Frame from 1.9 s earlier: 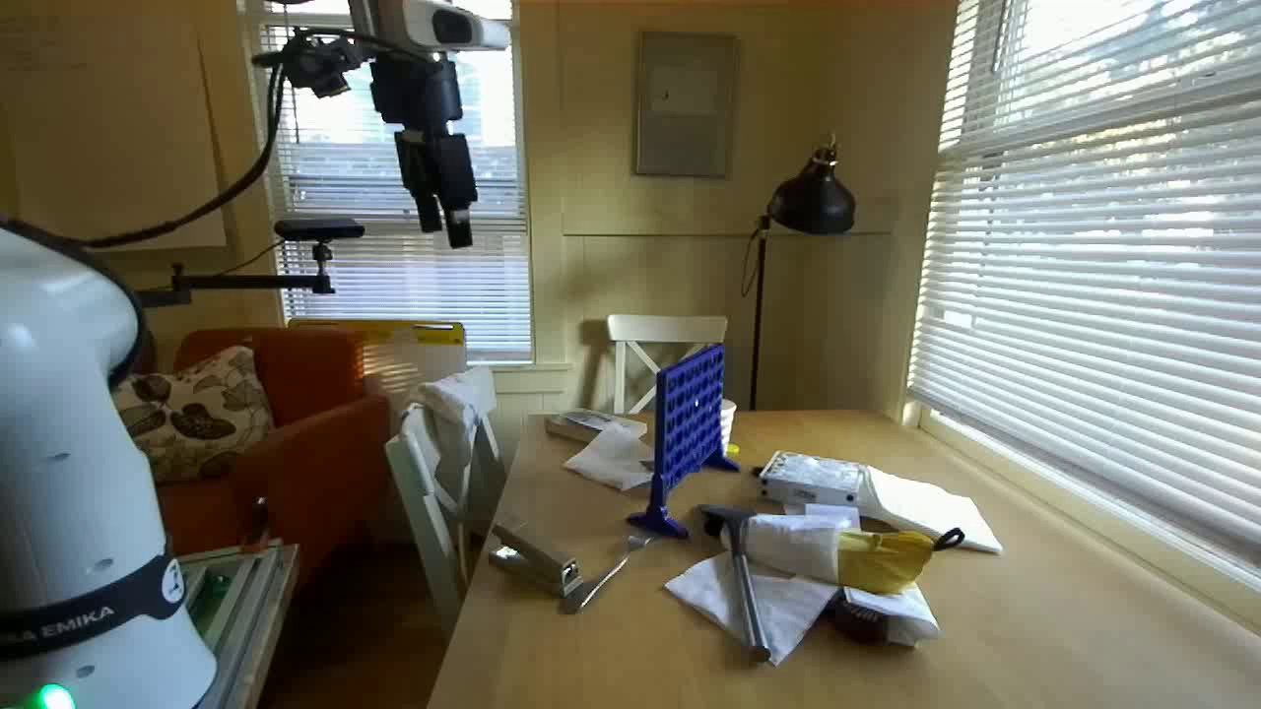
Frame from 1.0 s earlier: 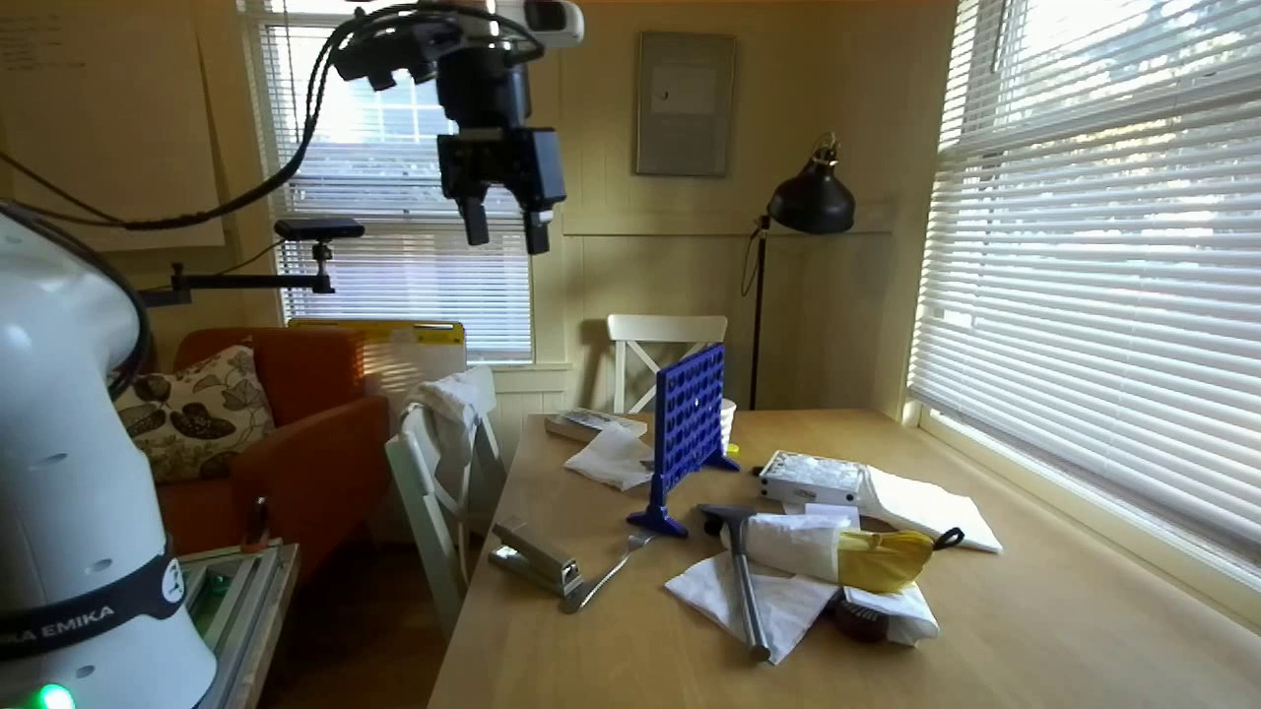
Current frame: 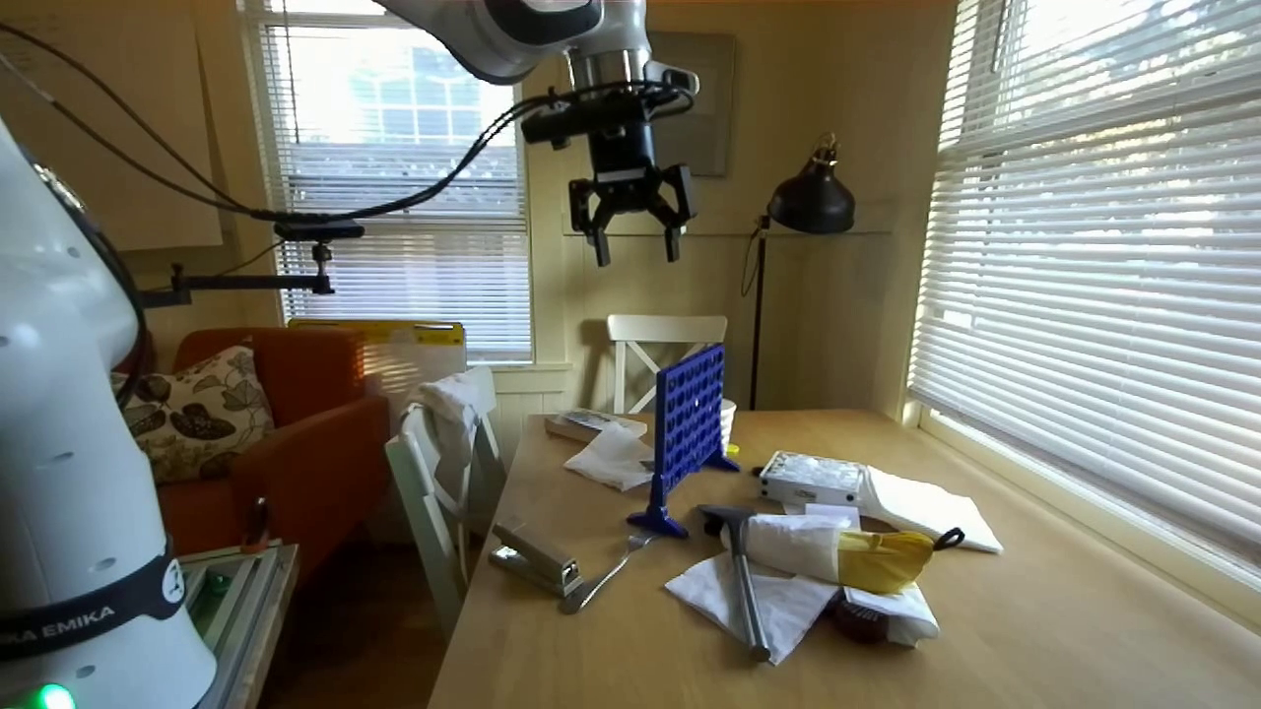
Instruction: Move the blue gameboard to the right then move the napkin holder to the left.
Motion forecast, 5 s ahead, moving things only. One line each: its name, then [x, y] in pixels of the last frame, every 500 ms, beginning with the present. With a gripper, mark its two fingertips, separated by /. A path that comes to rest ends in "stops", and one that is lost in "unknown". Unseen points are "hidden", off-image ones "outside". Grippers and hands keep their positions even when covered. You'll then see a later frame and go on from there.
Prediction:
blue gameboard: [688, 425] [688, 425] [688, 425] [688, 425] [688, 425] [688, 425] [692, 427] [701, 424] [720, 384] [732, 364] [743, 355]
gripper: [675, 261]/[611, 266] [702, 319]/[651, 312] [704, 367]/[655, 355] [727, 366]/[677, 358] [717, 379]/[667, 370] [716, 375]/[674, 374] [705, 377]/[690, 378] [713, 377]/[703, 376] [729, 334]/[720, 333] [734, 321]/[726, 320] [750, 309]/[744, 307]

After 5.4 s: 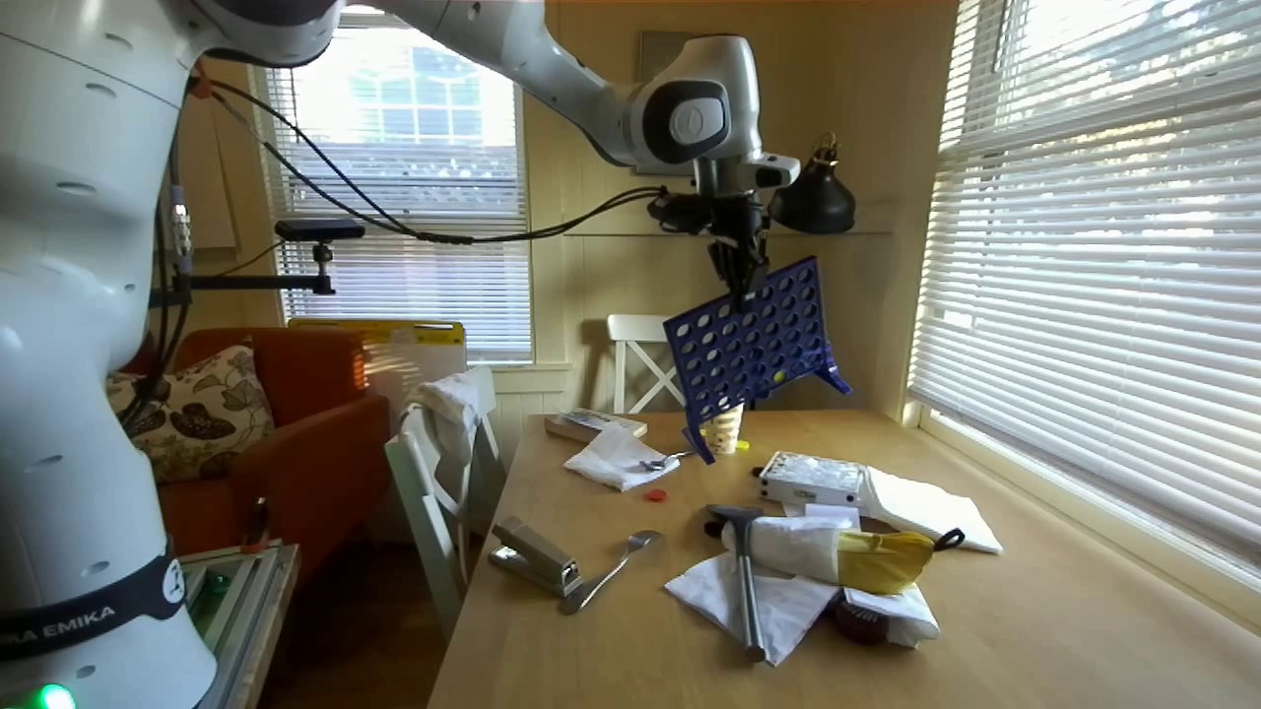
blue gameboard: [751, 349] [775, 351] [788, 368] [798, 386] [807, 403] [815, 422] [799, 449] [796, 458] [797, 447] stops
yellow and white mitt: [843, 553] [843, 553] [843, 553] [843, 553] [843, 553] [843, 553] [840, 562] [829, 577] [820, 583] stops
white napkin: [755, 601] [755, 601] [755, 601] [755, 601] [755, 601] [755, 601] [747, 599] [731, 596] stops
gripper: [747, 313]/[742, 310] [781, 311]/[778, 306] [777, 336]/[778, 330] [787, 366]/[790, 361] [793, 377]/[796, 371] [798, 383]/[802, 377] [787, 406]/[790, 401] [771, 415]/[776, 412] [796, 387]/[799, 382] [782, 388]/[785, 384] [779, 394]/[782, 391]

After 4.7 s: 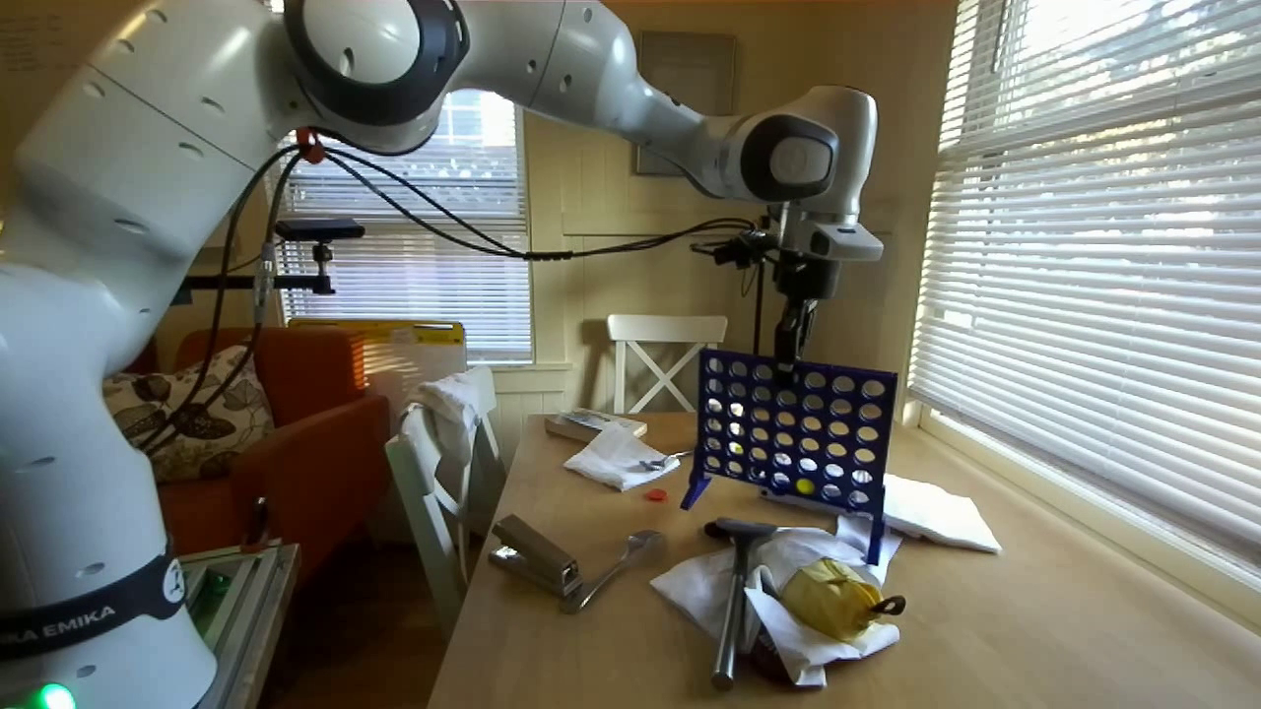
gripper: [785, 388]/[788, 384] [786, 396]/[788, 393] [788, 402]/[792, 397] [787, 387]/[797, 375] [786, 352]/[784, 334] [783, 352]/[774, 333] [756, 381]/[732, 363] [730, 395]/[698, 379] [731, 396]/[692, 393] [734, 383]/[695, 398] [750, 375]/[714, 394]

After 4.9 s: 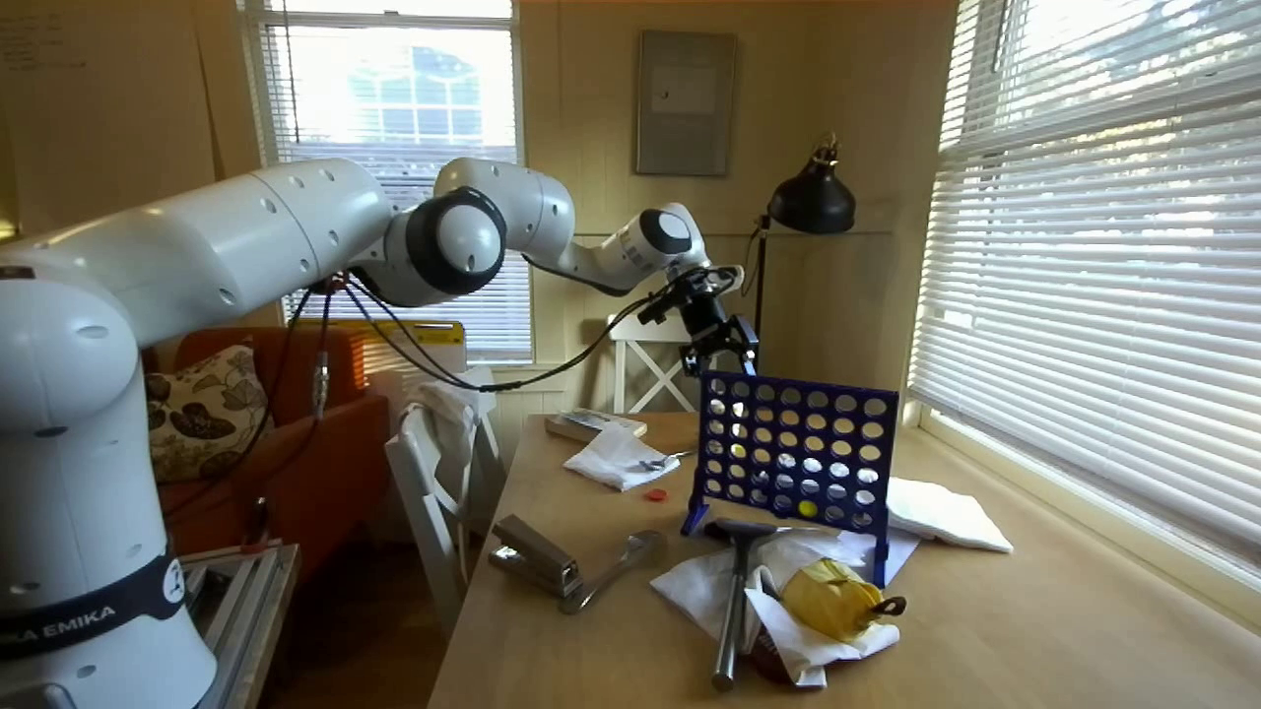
gripper: [749, 375]/[713, 393] [771, 388]/[734, 411] [792, 413]/[756, 440] [792, 424]/[755, 451] [790, 434]/[754, 461] [797, 441]/[763, 470] [799, 438]/[765, 466] [800, 439]/[766, 466] [794, 440]/[760, 467] [802, 452]/[770, 481] [800, 453]/[785, 471]

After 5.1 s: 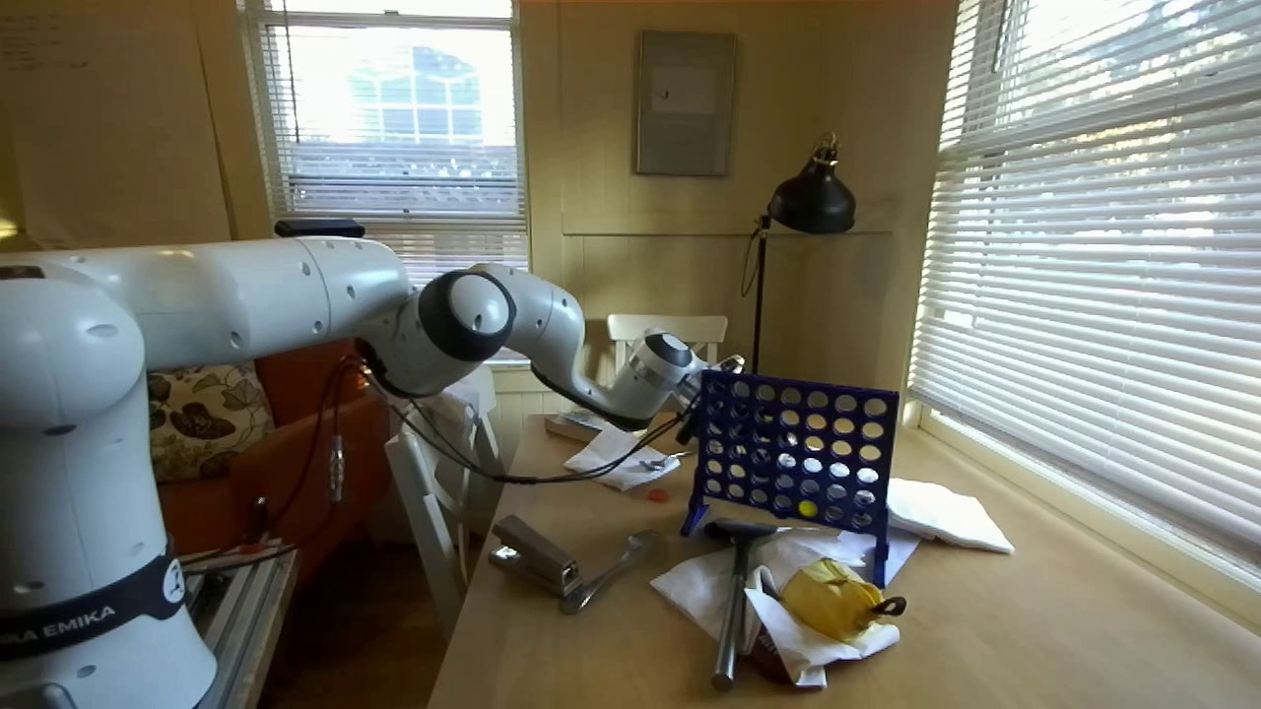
white wire napkin holder: [818, 483] [822, 469] [829, 441] [811, 393] [799, 378] [780, 386] [762, 391] [751, 394] [751, 408] [751, 415] [753, 421]
gripper: [799, 455]/[786, 470] [801, 456]/[799, 459] [787, 427]/[787, 428] [761, 397]/[761, 398] [747, 388]/[748, 389] [736, 401]/[736, 401] [701, 399]/[702, 399] [713, 417]/[713, 416] [717, 427]/[717, 427] stops

